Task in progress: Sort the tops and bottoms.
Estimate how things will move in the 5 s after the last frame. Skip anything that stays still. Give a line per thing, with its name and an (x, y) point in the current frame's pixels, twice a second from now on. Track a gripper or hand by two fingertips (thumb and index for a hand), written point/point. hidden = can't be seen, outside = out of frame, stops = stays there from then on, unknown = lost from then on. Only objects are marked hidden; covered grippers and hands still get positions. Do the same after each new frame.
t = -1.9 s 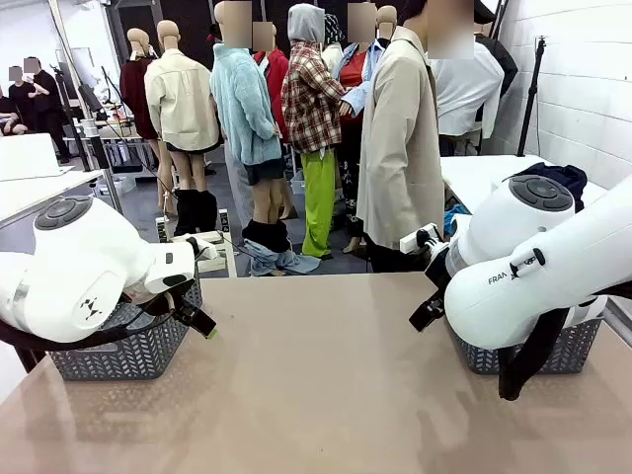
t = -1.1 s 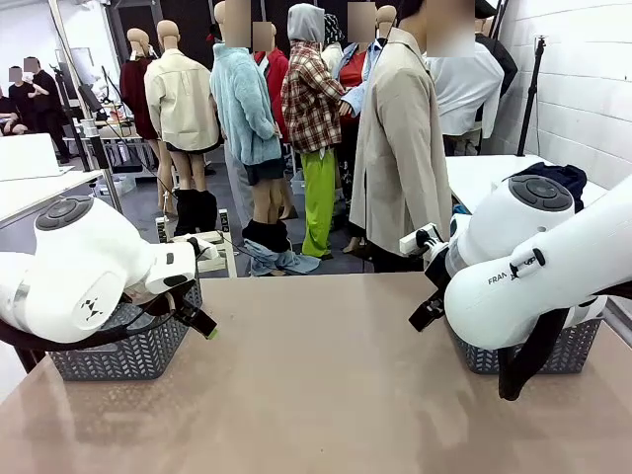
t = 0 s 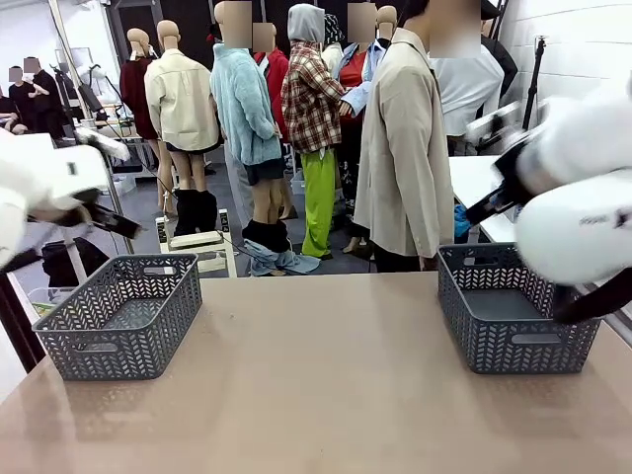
white perforated basket: hidden (527, 202) (527, 202) (509, 190) (451, 186) (368, 212) (332, 238) (320, 251) (310, 281) (308, 274) (307, 209)
navy garment: hidden (546, 195) (546, 195) (528, 183) (458, 176) (368, 201) (330, 249) (324, 296) (319, 331) (318, 344) (318, 344)
blue garment: hidden hidden hidden hidden hidden hidden hidden (313, 257) (311, 283) (312, 292) (315, 286)
blue garment: hidden (529, 201) (529, 201) hidden (430, 181) (364, 204) (328, 234) (317, 261) (305, 300) (300, 313) (299, 309)
hand on the left: (433, 265)/(427, 274) (484, 227)/(484, 240) (549, 201)/(555, 208) (512, 185)/(518, 194) (409, 177)/(418, 186) (311, 190)/(314, 203) (266, 208)/(267, 228) (257, 230)/(249, 246) (243, 291)/(234, 286) (232, 294)/(226, 282) (233, 189)/(229, 201)
hand on the right: outside (456, 170)/(460, 173) (508, 168)/(518, 173) (494, 161)/(504, 164) outside (393, 196)/(401, 216) (384, 214)/(399, 239) (371, 231)/(393, 261) (377, 285)/(392, 292) (385, 289)/(398, 283) (389, 191)/(386, 208)
robot's left gripper: (138, 235)/(99, 217) (21, 262)/outside outside stops
robot's right gripper: (510, 199)/(469, 221) outside/(610, 197) outside/(627, 228) outside stops

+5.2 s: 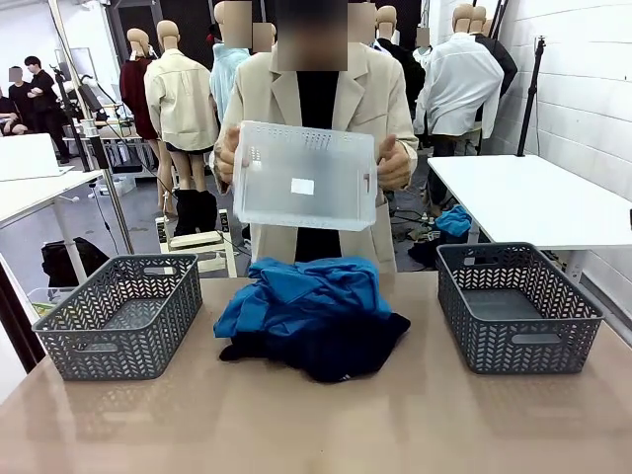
white perforated basket: (306, 176) (309, 207) (306, 220) (333, 213) (408, 202) (504, 196) (521, 202) stops
hand on the left: (235, 132)/(233, 158) (249, 184)/(250, 204) (251, 208)/(246, 221) (275, 202)/(273, 214) (371, 196)/(374, 207) (515, 198)/(523, 207) (533, 202)/(541, 212) (333, 251)/(330, 262) outside outside outside
hand on the right: (391, 138)/(377, 170) (360, 181)/(372, 192) (356, 198)/(365, 209) (376, 191)/(387, 200) (424, 181)/(439, 186) (480, 181)/(498, 178) (497, 181)/(510, 178) (428, 246)/(438, 252) (391, 265)/(398, 273) (378, 268)/(385, 277) (380, 270)/(387, 277)
robot's left gripper: outside outside outside outside outside outside outside outside outside outside (97, 192)/(62, 170)

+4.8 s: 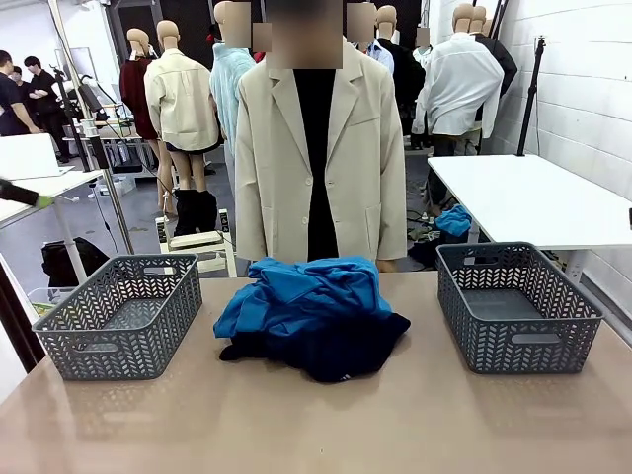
robot's left gripper: (47, 204)/(6, 190) (147, 210)/(120, 181) (134, 197)/(105, 170) (216, 209)/(198, 183) (257, 262)/(252, 239) (272, 279)/(267, 256) (285, 269)/(278, 246) (284, 279)/(278, 256) (282, 285)/(276, 263) (282, 282)/(280, 272) (281, 276)/(281, 275)

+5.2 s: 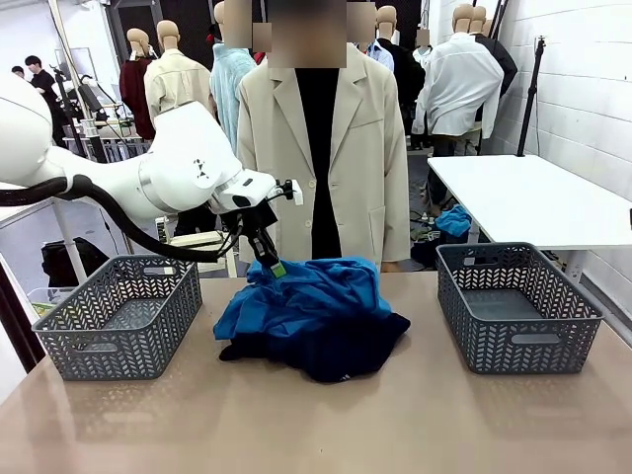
blue garment: (314, 283) (305, 250) (274, 187) (244, 128) (231, 102) (233, 102) (235, 101) (233, 101) (233, 101) (185, 88) (132, 134)
blue garment: (299, 309) (297, 311) (320, 322) (337, 331) stops
hand on the left: outside outside outside (270, 274)/(264, 281) (270, 274)/(264, 281) (236, 249)/(228, 256) (174, 207)/(159, 212) (157, 203)/(138, 206) (159, 204)/(141, 210) (161, 205)/(144, 211) (167, 205)/(150, 212)
hand on the right: (383, 272)/(390, 279) (383, 272)/(390, 279) (383, 272)/(390, 279) (383, 272)/(390, 279) (383, 272)/(390, 280) (382, 272)/(389, 280) (379, 270)/(385, 278) (372, 269)/(378, 277) (369, 271)/(375, 279) (373, 270)/(379, 278) (377, 270)/(383, 278)
robot's left gripper: (281, 272)/(281, 270) (267, 206)/(266, 204) (249, 122)/(248, 119) (209, 23)/(207, 21) outside outside outside outside outside outside (91, 44)/(87, 42)

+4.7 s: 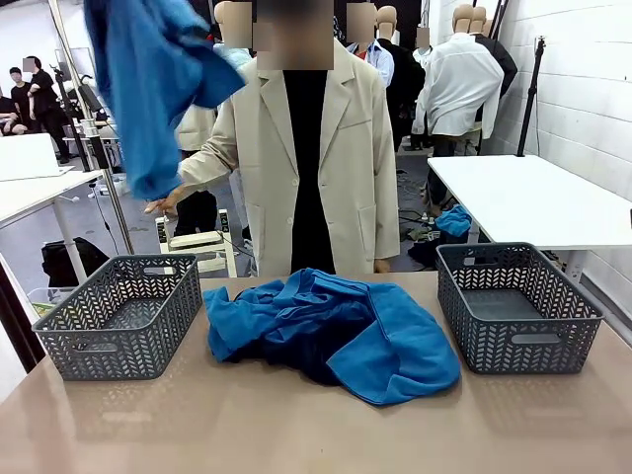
blue garment: (153, 79) (117, 171) (121, 200) (124, 230) (124, 264) (119, 305) (118, 314) stops
hand on the left: (163, 206)/(145, 211) (170, 204)/(154, 212) (172, 204)/(157, 211) (174, 204)/(159, 210) (175, 204)/(161, 210) (177, 204)/(163, 210) (174, 203)/(161, 207) (173, 202)/(159, 205) (173, 200)/(159, 203) (228, 240)/(216, 245) (260, 267)/(252, 275)
robot's left gripper: outside (81, 82)/(77, 81) (76, 133)/(72, 132) (82, 136)/(79, 135) (102, 211)/(100, 211) (114, 271)/(111, 271) (118, 275)/(111, 273) (98, 243)/(76, 238) (84, 226)/(53, 217) (88, 231)/(58, 222) outside
robot's right gripper: outside outside outside outside outside outside outside outside outside outside outside/(620, 193)

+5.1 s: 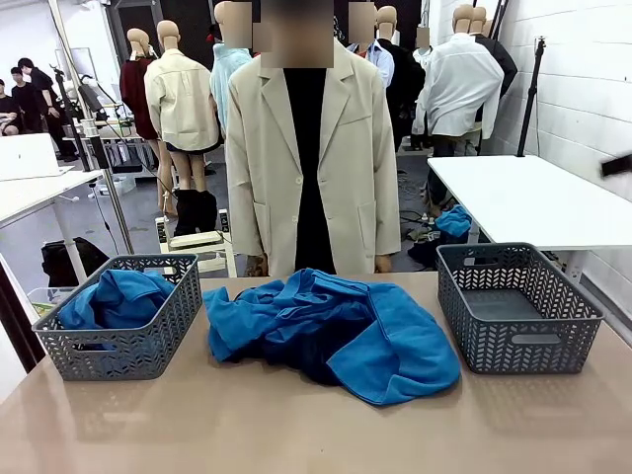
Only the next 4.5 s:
robot's right gripper: outside/(601, 173) (470, 140)/(434, 158) (419, 239)/(394, 263) (425, 245)/(401, 270) (422, 254)/(398, 278) (412, 277)/(388, 294) (409, 294)/(386, 309) (405, 302)/(383, 317) (398, 307)/(387, 315) (394, 301)/(393, 302)

